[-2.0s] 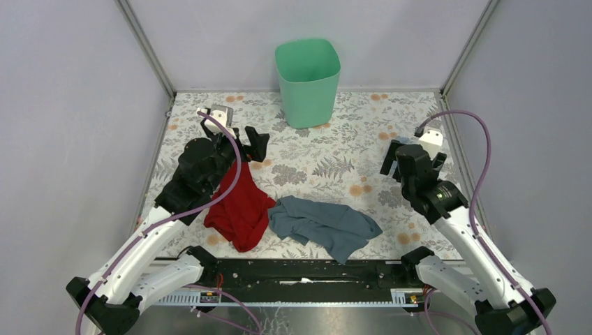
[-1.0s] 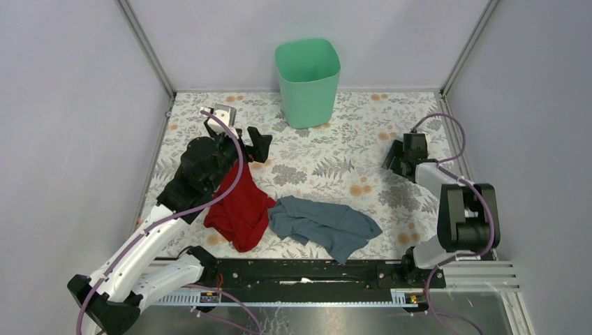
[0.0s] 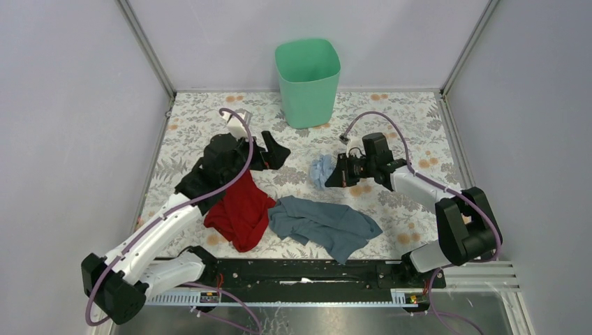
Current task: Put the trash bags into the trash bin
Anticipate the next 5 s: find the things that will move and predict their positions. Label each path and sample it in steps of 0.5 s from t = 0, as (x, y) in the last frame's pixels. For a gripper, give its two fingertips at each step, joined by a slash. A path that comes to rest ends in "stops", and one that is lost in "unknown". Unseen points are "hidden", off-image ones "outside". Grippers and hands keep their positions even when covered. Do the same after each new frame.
robot's left gripper: (267, 150)/(290, 150) (298, 183)/(314, 178) (313, 176)/(326, 170) (313, 173)/(321, 164) (307, 160)/(307, 160) (306, 157)/(306, 157) (312, 161)/(312, 161) (294, 166)/(306, 158) (334, 181)/(352, 191) (312, 177)/(330, 184) (303, 167)/(307, 168)
robot's right gripper: (326, 184)/(326, 184) (323, 176)/(323, 176) (321, 169)/(321, 169) (320, 179)/(320, 179) (321, 180)/(335, 178) (325, 179)/(341, 182) (313, 172)/(316, 174) (329, 174)/(329, 174) (335, 182)/(335, 182) stops

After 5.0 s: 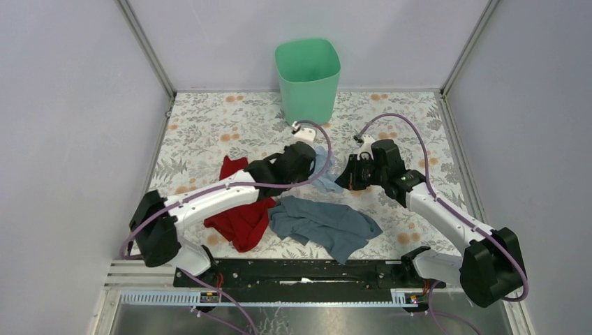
translucent blue trash bag: (324, 170) (322, 170) (319, 166) (307, 170) (306, 163) (304, 164) (264, 167) (288, 182) (293, 182) (298, 175) (305, 166)
robot's left gripper: (302, 166)/(306, 167) (286, 165)/(286, 165) (289, 162)/(289, 162) (304, 168)/(304, 168) (313, 157)/(313, 157) (298, 161)/(305, 153) (230, 141)/(251, 132) (259, 165)/(279, 159) (287, 165)/(309, 169) (289, 171)/(291, 171) (276, 123)/(276, 123)
robot's right gripper: (336, 183)/(336, 183) (354, 176)/(354, 176) (360, 164)/(370, 163) (323, 171)/(344, 164) (297, 191)/(315, 178) (303, 173)/(303, 173) (275, 152)/(275, 152) (318, 190)/(318, 190) (319, 186)/(319, 186) (322, 189)/(322, 189) (339, 172)/(339, 172)

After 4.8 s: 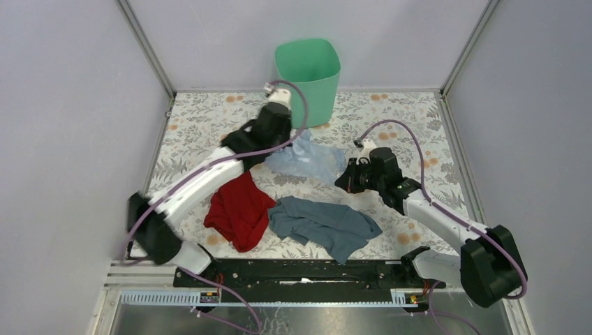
translucent blue trash bag: (306, 159) (302, 180) (306, 181) (310, 182) (320, 170) (319, 171) (319, 173) (320, 174) (324, 174) (341, 152) (342, 143)
robot's left gripper: (285, 132)/(285, 132) (279, 163)/(279, 163) (286, 163)/(286, 163) (287, 164)/(287, 164) (277, 162)/(291, 162) (314, 153)/(331, 155) (305, 162)/(319, 163) (303, 172)/(314, 172) (306, 170)/(306, 170) (333, 139)/(333, 139) (348, 119)/(348, 119)
robot's right gripper: (336, 183)/(336, 183) (337, 188)/(346, 186) (339, 183)/(362, 183) (350, 182)/(350, 182) (345, 155)/(345, 155) (338, 161)/(338, 161) (338, 161)/(338, 161) (338, 161)/(338, 161) (341, 162)/(341, 162) (366, 170)/(366, 170) (411, 124)/(411, 124)

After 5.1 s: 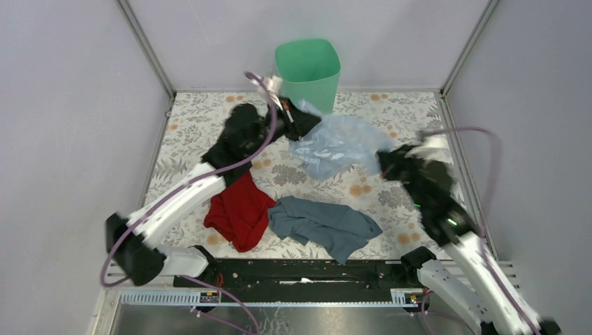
translucent blue trash bag: (339, 143) (368, 87) (337, 132) (353, 81) (348, 144) (366, 84) (342, 143) (349, 138) (334, 150) (320, 160) (315, 163)
robot's left gripper: (321, 122)/(321, 122) (350, 93)/(350, 93) (297, 130)/(297, 130) (318, 96)/(318, 96) (321, 141)/(321, 141) (312, 129)/(312, 129) (328, 87)/(328, 87) (286, 188)/(286, 188) (290, 143)/(290, 143) (273, 148)/(273, 148) (263, 164)/(263, 164)
robot's right gripper: (377, 152)/(377, 152) (378, 114)/(378, 114) (376, 152)/(376, 152) (401, 113)/(401, 113) (367, 129)/(367, 129) (369, 156)/(369, 156) (396, 90)/(396, 90) (362, 184)/(362, 184) (362, 159)/(362, 159) (372, 149)/(372, 149) (375, 164)/(375, 164)

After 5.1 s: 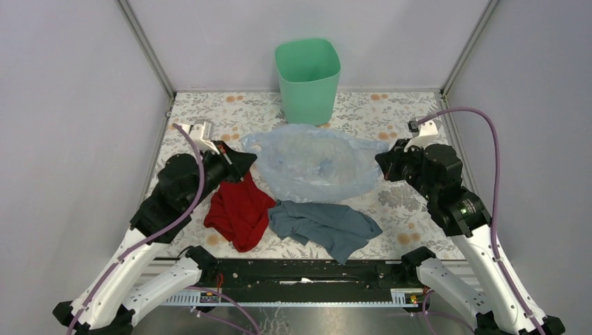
translucent blue trash bag: (314, 164) (305, 179) (304, 179) (305, 178) (311, 152) (325, 80) (314, 152) (306, 149) (304, 172) (303, 180) (315, 175)
robot's left gripper: (256, 154)/(256, 154) (262, 166)/(262, 166) (261, 171)/(263, 172) (231, 145)/(261, 148) (240, 147)/(257, 151) (271, 67)/(271, 67) (265, 170)/(265, 170) (259, 136)/(259, 136) (308, 142)/(308, 142) (325, 139)/(325, 139) (329, 139)/(329, 139)
robot's right gripper: (377, 156)/(377, 156) (353, 161)/(378, 158) (339, 158)/(354, 154) (343, 157)/(343, 157) (343, 160)/(343, 160) (386, 83)/(386, 83) (368, 168)/(368, 168) (369, 155)/(369, 155) (329, 143)/(330, 143) (311, 163)/(322, 156) (302, 172)/(322, 162)

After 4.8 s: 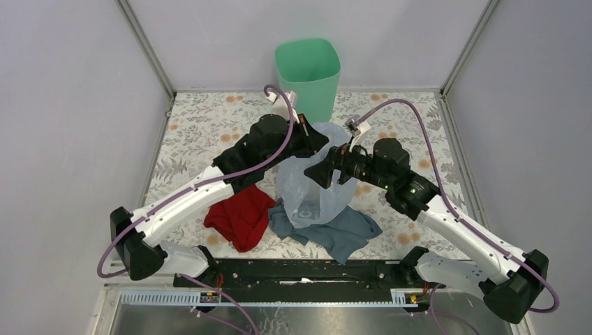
translucent blue trash bag: (315, 176) (314, 173) (332, 174) (373, 170) (377, 170) (377, 170) (400, 154) (418, 111) (385, 89) (332, 107) (325, 118)
green trash bin: (307, 82) (307, 82) (307, 82) (307, 82) (307, 82) (313, 102) (315, 128) (314, 143) stops
robot's left gripper: (328, 138)/(328, 138) (329, 141)/(333, 140) (270, 125)/(297, 122) (266, 82)/(293, 74) (277, 76)/(288, 73) (283, 84)/(283, 84) (280, 114)/(280, 114) (274, 131)/(283, 130) (243, 124)/(272, 122) (226, 119)/(256, 116) (246, 99)/(272, 97)
robot's right gripper: (305, 171)/(322, 161) (315, 161)/(320, 160) (356, 161)/(356, 161) (383, 156)/(383, 156) (390, 155)/(391, 155) (390, 156)/(391, 156) (419, 138)/(420, 138) (437, 85)/(437, 85) (326, 55)/(326, 55) (339, 90)/(339, 90) (363, 114)/(363, 114)

